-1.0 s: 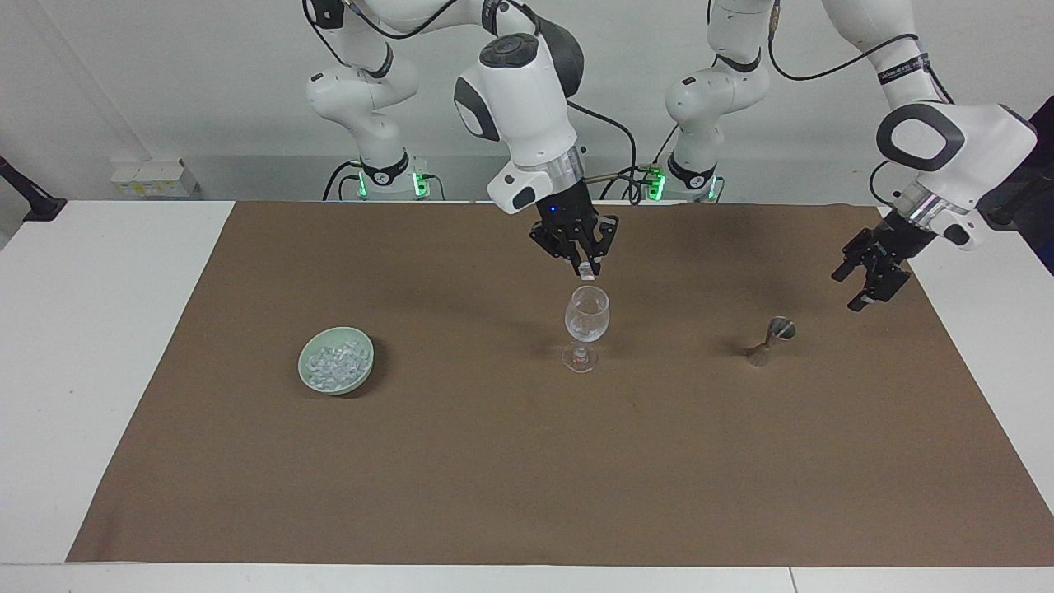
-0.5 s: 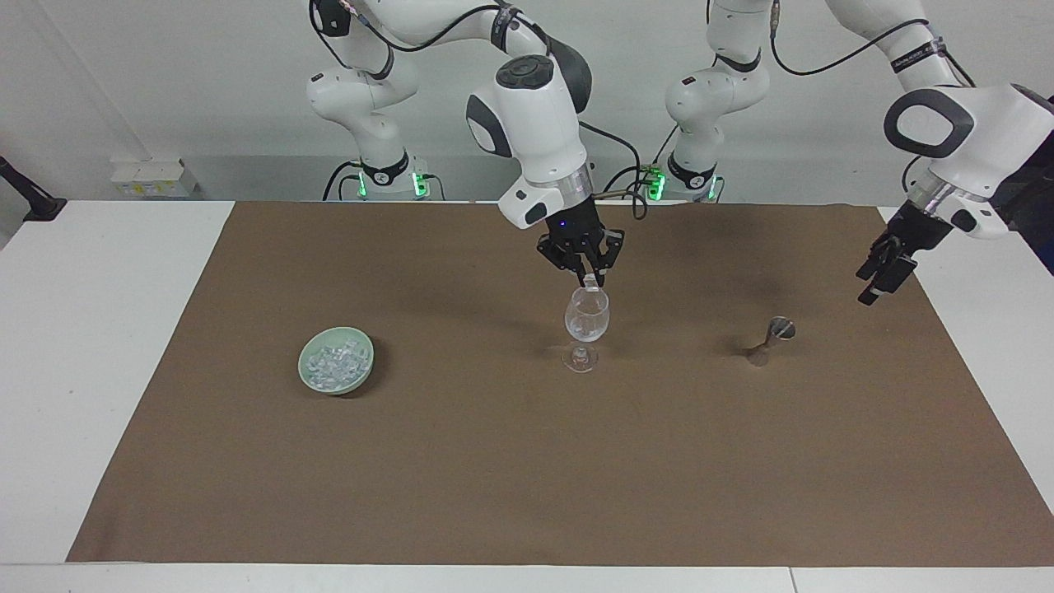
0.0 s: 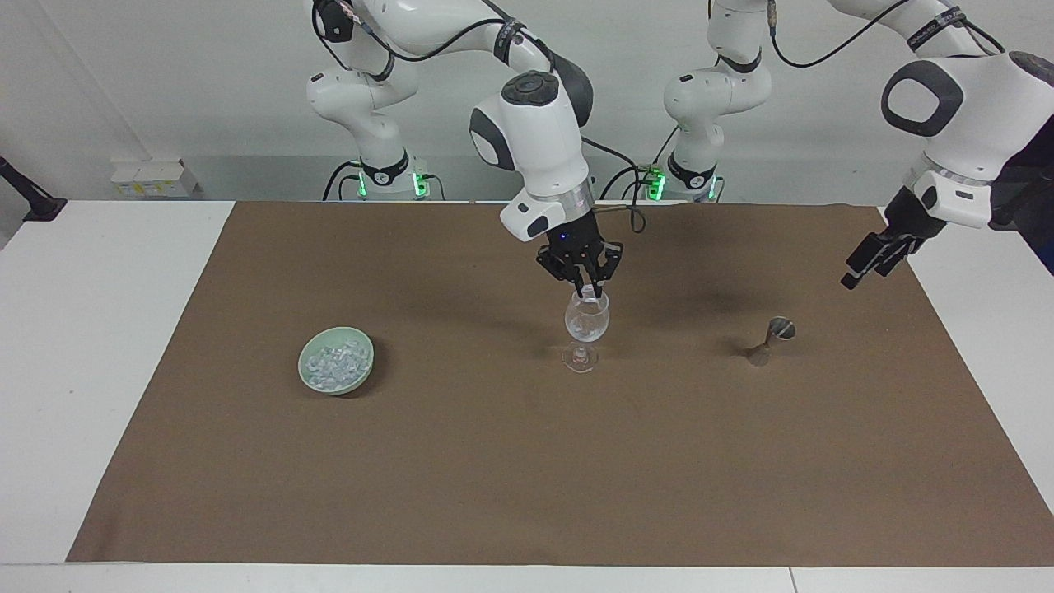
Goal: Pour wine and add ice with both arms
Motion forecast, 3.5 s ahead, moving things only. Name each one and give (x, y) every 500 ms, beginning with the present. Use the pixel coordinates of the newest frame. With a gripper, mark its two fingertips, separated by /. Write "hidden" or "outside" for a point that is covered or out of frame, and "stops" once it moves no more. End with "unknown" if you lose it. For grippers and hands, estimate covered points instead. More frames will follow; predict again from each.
ice cube: (588, 292) (589, 304) (586, 326) stops
robot's left gripper: (835, 283)/(874, 275) (833, 245)/(882, 242) (806, 222)/(861, 223) (804, 223)/(859, 225) (789, 220)/(844, 223) (780, 217)/(835, 221) stops
robot's right gripper: (584, 297)/(597, 297) (583, 302)/(598, 302) (583, 296)/(608, 296) (518, 272)/(563, 275) (410, 242)/(459, 255) (340, 220)/(392, 233) (293, 198)/(348, 208) (267, 201)/(322, 212)

